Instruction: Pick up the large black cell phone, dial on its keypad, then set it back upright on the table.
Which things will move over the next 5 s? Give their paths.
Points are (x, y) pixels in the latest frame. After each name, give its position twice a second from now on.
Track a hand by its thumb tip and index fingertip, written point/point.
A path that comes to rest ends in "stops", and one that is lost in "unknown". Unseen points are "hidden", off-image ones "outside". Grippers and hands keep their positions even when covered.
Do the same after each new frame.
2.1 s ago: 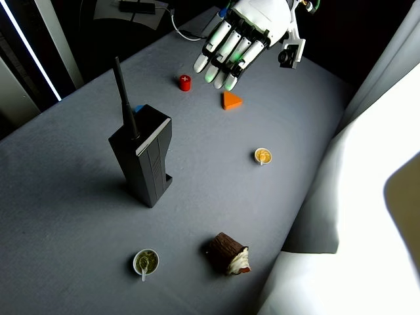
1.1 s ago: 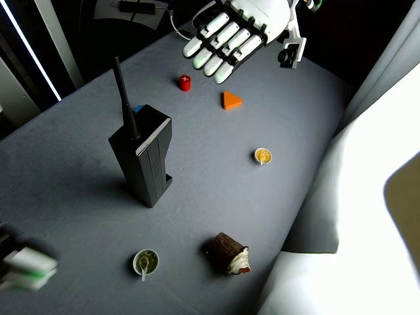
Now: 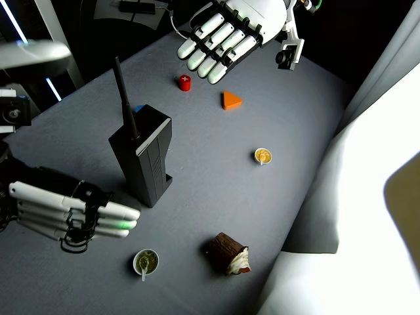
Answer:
left robot hand: (69, 54)/(138, 213) (69, 5)/(156, 179) (85, 19)/(158, 192) (97, 39)/(161, 201) (109, 59)/(167, 204) (121, 75)/(172, 204) (129, 94)/(174, 208) (138, 93)/(185, 190) (140, 100)/(183, 176) (140, 109)/(178, 161) (140, 117)/(173, 147)

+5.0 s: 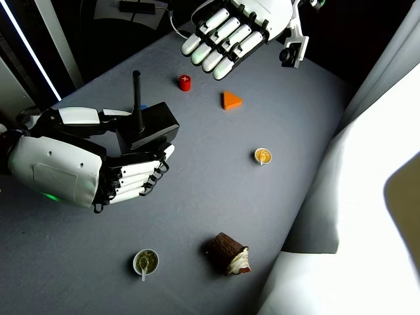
large black cell phone: (145, 146) (139, 131) (140, 113) (143, 98) (143, 94) (142, 94) (142, 94) (142, 94) (142, 96) (142, 96) (147, 108)
left robot hand: (140, 117)/(173, 147) (123, 108)/(168, 135) (118, 89)/(176, 110) (117, 68)/(182, 86) (119, 63)/(182, 81) (119, 62)/(182, 80) (118, 62)/(181, 81) (118, 62)/(181, 81) (118, 63)/(181, 82) (118, 63)/(182, 81) (122, 74)/(188, 99)
right robot hand: (194, 19)/(183, 53) (198, 27)/(196, 63) (197, 39)/(190, 75) (221, 60)/(199, 95) (221, 70)/(181, 104) (212, 70)/(170, 104) (219, 70)/(179, 109) (254, 75)/(219, 114) (219, 68)/(180, 100) (203, 61)/(163, 89) (193, 51)/(149, 67)

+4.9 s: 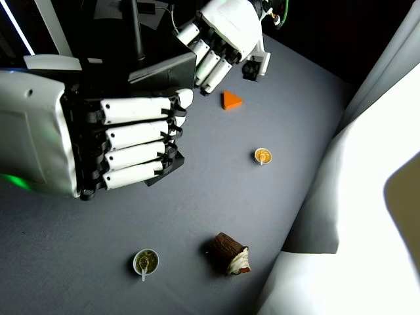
large black cell phone: (146, 104) (148, 127) (147, 138) (140, 143) (132, 152) (125, 161) (122, 166) (119, 166) (117, 171) (115, 174) (115, 175)
left robot hand: (122, 68)/(190, 91) (124, 99)/(183, 131) (129, 114)/(182, 142) (118, 120)/(171, 146) (109, 128)/(159, 154) (102, 137)/(149, 161) (99, 141)/(146, 166) (96, 141)/(143, 166) (93, 145)/(140, 172) (93, 147)/(139, 175) (93, 148)/(142, 183)
right robot hand: (197, 52)/(152, 68) (180, 47)/(137, 67) (176, 39)/(161, 53) (204, 33)/(202, 42) (197, 38)/(194, 48) (193, 35)/(191, 43) (203, 32)/(201, 41) stops

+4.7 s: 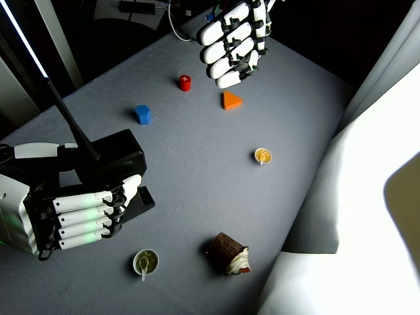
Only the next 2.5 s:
large black cell phone: (115, 174) (115, 176) (114, 178) (107, 178) (102, 178) (101, 177)
left robot hand: (93, 148)/(139, 176) (93, 148)/(144, 187) (94, 149)/(149, 198) (95, 132)/(142, 220) (84, 110)/(133, 227) (57, 81)/(123, 212)

